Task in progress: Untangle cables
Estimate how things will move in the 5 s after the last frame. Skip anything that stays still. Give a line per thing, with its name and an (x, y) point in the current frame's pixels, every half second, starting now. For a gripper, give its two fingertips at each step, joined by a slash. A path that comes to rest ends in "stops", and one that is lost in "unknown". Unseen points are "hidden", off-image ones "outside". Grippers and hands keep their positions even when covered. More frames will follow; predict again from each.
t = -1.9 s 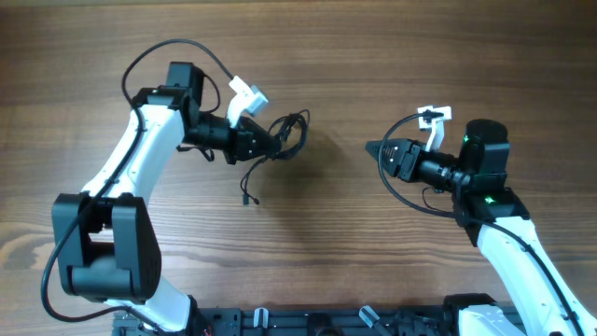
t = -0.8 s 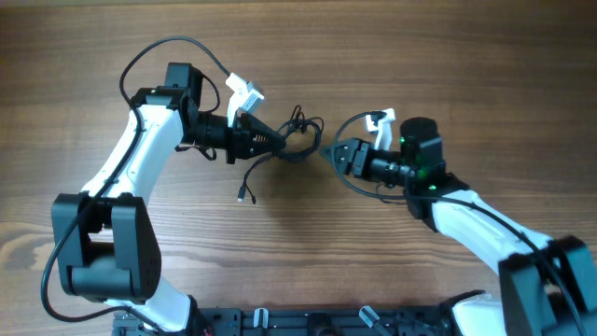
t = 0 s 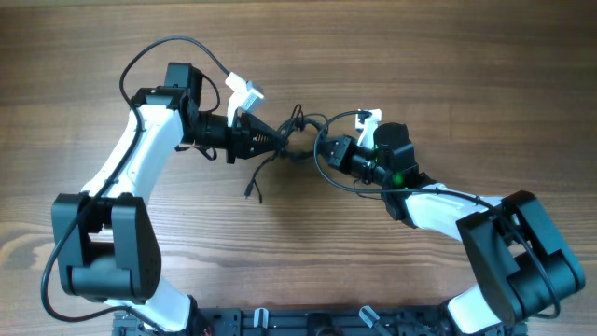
tangled black cables: (295, 143) (298, 137) (315, 101) (322, 80) (322, 79) (323, 77) (320, 77) (318, 72) (320, 71) stops
robot's left gripper: (284, 141)/(284, 141) (284, 142)/(284, 142) (289, 147)/(290, 150) (293, 143)/(294, 146) (297, 133)/(303, 141) (306, 125)/(315, 130) (293, 138)/(303, 127) (258, 140)/(268, 121) (295, 155)/(305, 137) (321, 142)/(333, 123) (321, 130)/(331, 112)
robot's right gripper: (317, 144)/(318, 144) (325, 136)/(325, 137) (342, 102)/(342, 102) (344, 86)/(345, 87) (340, 85)/(340, 85) (342, 80)/(342, 80) stops

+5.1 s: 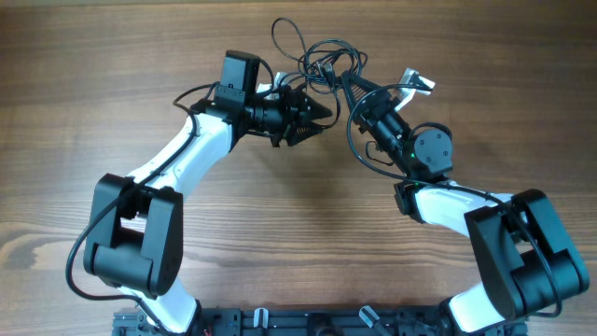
tangled black cables: (324, 68) (318, 82) (311, 105) (304, 147) (293, 163) (299, 172) (300, 165) (300, 157) (297, 154) (294, 151) (291, 146)
robot's left gripper: (322, 128)/(330, 114) (292, 147)/(294, 146) (237, 140)/(252, 134) (201, 139)/(227, 121) (233, 129)/(255, 117) (240, 126)/(257, 120) (265, 129)/(280, 130) (276, 132)/(290, 135) (286, 134)/(290, 135) (276, 129)/(276, 129) (271, 126)/(271, 126)
robot's right gripper: (344, 76)/(344, 76) (342, 77)/(342, 78) (328, 96)/(328, 96) (311, 136)/(311, 137) (305, 145)/(305, 146) (309, 157)/(310, 157) (310, 151)/(311, 151) (312, 138)/(313, 138) (311, 140)/(312, 141) (313, 139)/(323, 143) (311, 134)/(320, 140)

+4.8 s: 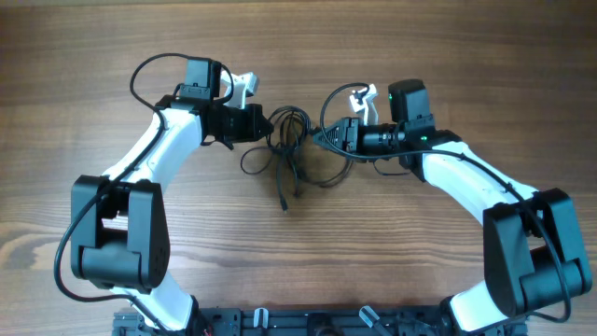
tangled black cables: (292, 147) (288, 143) (285, 140) (287, 138) (293, 136) (300, 141) (307, 146) stops
robot's left gripper: (271, 128)/(271, 128) (271, 124)/(271, 124) (270, 124)/(270, 123) (270, 124)/(270, 123) (270, 123)/(270, 123) (284, 126)/(284, 126) (293, 134)/(293, 134) (297, 136)/(297, 136) (290, 132)/(290, 132) stops
robot's right gripper: (315, 139)/(326, 145) (280, 151)/(290, 153) (267, 171)/(275, 174) (269, 162)/(274, 164) (286, 131)/(286, 131) (297, 124)/(298, 124) (303, 138)/(303, 138) (302, 137)/(305, 138) (307, 142)/(317, 143) (307, 142)/(310, 142) (295, 147)/(296, 147)

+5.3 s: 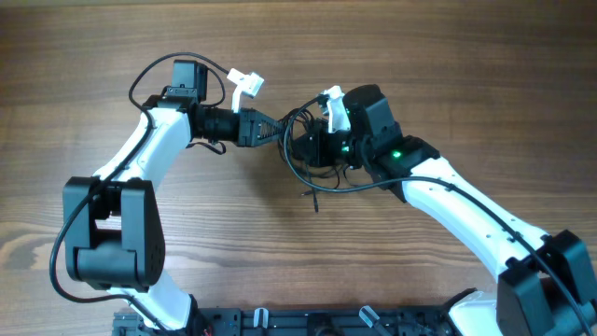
tangled black cables: (307, 149) (307, 149) (307, 149) (307, 149) (305, 137) (299, 128) (288, 122) (284, 125) (284, 123) (283, 123) (289, 126)
robot's left gripper: (287, 131)/(287, 131) (287, 131)/(287, 131) (287, 131)/(287, 131) (287, 130)/(287, 131) (287, 118)/(287, 118) (262, 97)/(262, 97) (252, 109)/(252, 109) (256, 109)/(256, 109) (258, 109)/(258, 109) (257, 109)/(257, 109) (250, 108)/(250, 108)
robot's right gripper: (295, 144)/(296, 144) (293, 147)/(294, 147) (292, 142)/(293, 142) (289, 145)/(289, 145) (333, 114)/(343, 115) (327, 130)/(352, 139) (277, 148)/(301, 150) (269, 120)/(293, 123) (276, 112)/(289, 114) (283, 126)/(283, 126) (337, 150)/(337, 150)

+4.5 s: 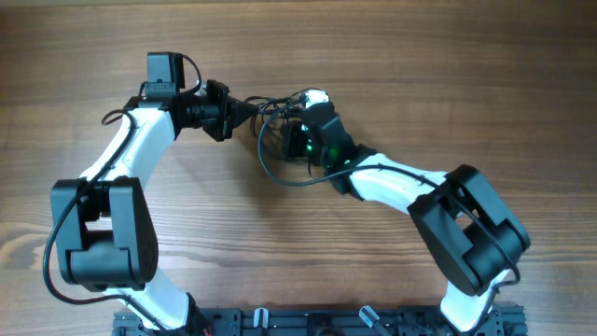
tangled black cables: (283, 123) (289, 127) (294, 131) (298, 136) (294, 139) (290, 142) (286, 145) (286, 145) (286, 145) (285, 145) (279, 146)
robot's left gripper: (257, 109)/(257, 109) (250, 108)/(250, 108) (250, 115)/(250, 115) (263, 116)/(263, 116) (268, 119)/(268, 119) (269, 119)/(269, 119) (269, 119)/(269, 119) (269, 119)/(269, 119) (272, 120)/(272, 120) (283, 124)/(283, 124) (283, 120)/(283, 120)
robot's right gripper: (284, 129)/(284, 129) (338, 150)/(338, 150) (344, 158)/(357, 160) (324, 141)/(348, 141) (300, 165)/(320, 161) (295, 172)/(296, 172) (289, 153)/(289, 153) (297, 107)/(297, 107) (302, 93)/(303, 93) (306, 92)/(306, 92) (299, 115)/(299, 115)

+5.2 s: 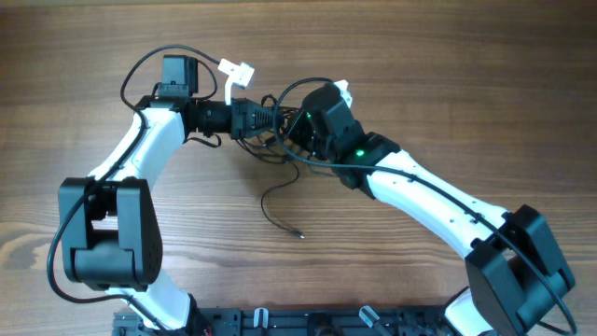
tangled black cables: (277, 147) (279, 146) (280, 145) (278, 149) (278, 152) (278, 155) (279, 158) stops
robot's left gripper: (283, 118)/(283, 118) (263, 109)/(263, 109) (259, 109)/(259, 109) (257, 114)/(257, 113) (261, 117)/(261, 117) (261, 117)/(261, 117) (258, 118)/(258, 118) (254, 118)/(254, 118) (249, 120)/(249, 120) (241, 124)/(259, 113) (236, 131)/(265, 108)
robot's right gripper: (290, 121)/(290, 122) (268, 136)/(276, 138) (266, 144)/(284, 145) (273, 154)/(291, 155) (259, 152)/(277, 153) (266, 134)/(270, 134) (275, 177)/(276, 177) (309, 199)/(309, 200) (322, 187)/(331, 189) (314, 185)/(343, 188) (321, 174)/(354, 178)

